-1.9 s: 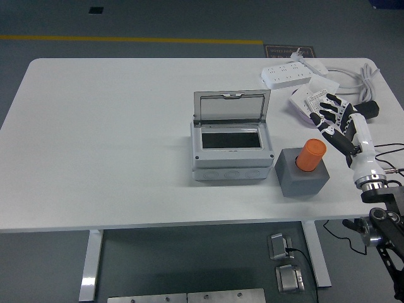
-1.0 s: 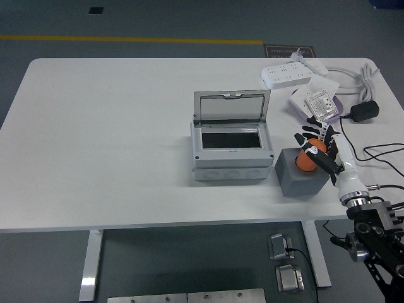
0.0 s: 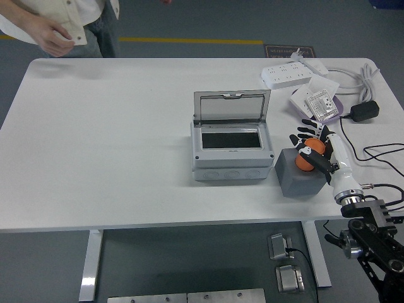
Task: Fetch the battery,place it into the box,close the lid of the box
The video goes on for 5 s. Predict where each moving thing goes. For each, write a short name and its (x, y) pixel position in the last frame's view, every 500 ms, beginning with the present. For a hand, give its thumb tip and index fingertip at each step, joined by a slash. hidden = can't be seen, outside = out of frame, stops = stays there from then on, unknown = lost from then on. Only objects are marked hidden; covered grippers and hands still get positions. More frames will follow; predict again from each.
orange cylindrical battery: (310, 155) (310, 155) (310, 155) (311, 156) (311, 156) (312, 144) (312, 126) (307, 116) (280, 116) (274, 123) (254, 126)
black and white robot hand: (291, 136)/(303, 121) (292, 140)/(302, 125) (295, 143)/(300, 130) (297, 144)/(298, 136) (297, 144)/(297, 137) (295, 129)/(296, 123) (291, 117)/(290, 110) (285, 117)/(282, 112) (263, 123)/(257, 114) (256, 131)/(251, 123) (236, 131)/(232, 125)
human hand on the left: (71, 38)/(73, 44) (158, 81)/(153, 87) (197, 107)/(192, 111) (201, 113)/(193, 111) (202, 116)/(194, 110) stops
human hand on the right: (163, 1)/(169, 3) (230, 71)/(239, 82) (255, 111)/(268, 126) (255, 114)/(268, 126) stops

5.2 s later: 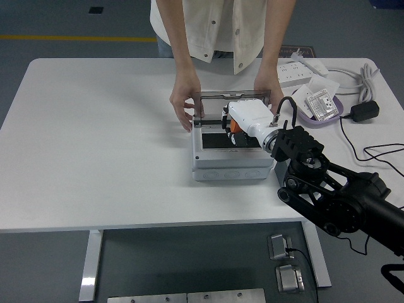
orange cylindrical battery: (246, 127) (240, 122) (239, 124) (239, 132) (239, 142) (233, 144) stops
black and white robot hand: (227, 131)/(224, 126) (220, 128)/(217, 122) (218, 127)/(215, 123) (213, 131)/(216, 125) (208, 135)/(218, 125) (212, 130)/(218, 116) (223, 120)/(229, 115) (224, 88)/(233, 90) (217, 69)/(227, 71) (209, 76)/(226, 69) (205, 93)/(224, 84)

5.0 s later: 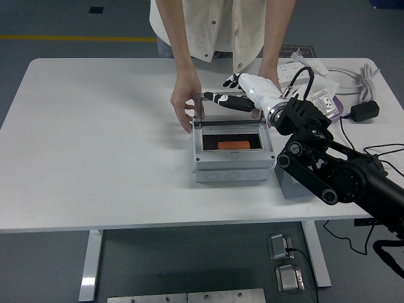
transparent hinged box lid: (231, 109) (231, 109) (231, 119) (232, 128) (233, 137) stops
black and white robot hand: (205, 95)/(224, 85) (208, 98)/(228, 88) (210, 105)/(232, 103) (209, 119)/(235, 116) (220, 114)/(246, 112) (266, 80)/(281, 92) (321, 58)/(314, 75) (343, 57)/(326, 65) (342, 58)/(325, 66) (337, 60)/(322, 68) (331, 62)/(316, 69)
human hand on the left: (203, 117)/(194, 108) (203, 117)/(194, 108) (202, 117)/(194, 108) (202, 117)/(194, 108) (202, 117)/(194, 108) (186, 103)/(181, 101) (111, 71)/(113, 76) (46, 52)/(52, 57) outside outside outside
human hand on the right: (254, 117)/(268, 128) (254, 117)/(268, 128) (254, 117)/(268, 128) (254, 117)/(268, 128) (254, 116)/(268, 128) (249, 104)/(258, 113) (242, 89)/(247, 97) outside outside outside outside

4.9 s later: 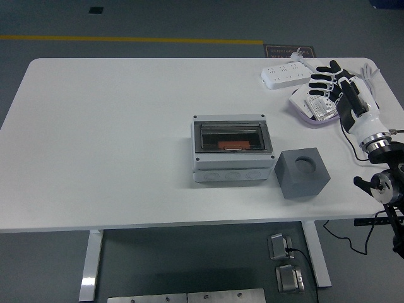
black and white robot hand: (333, 62)/(318, 69) (327, 64)/(313, 70) (322, 61)/(309, 66) (323, 58)/(310, 63) (330, 60)/(318, 64) (334, 59)/(322, 64) (342, 55)/(329, 60) (345, 52)/(333, 55) (342, 54)/(334, 52) (341, 55)/(334, 52) (359, 44)/(337, 51)

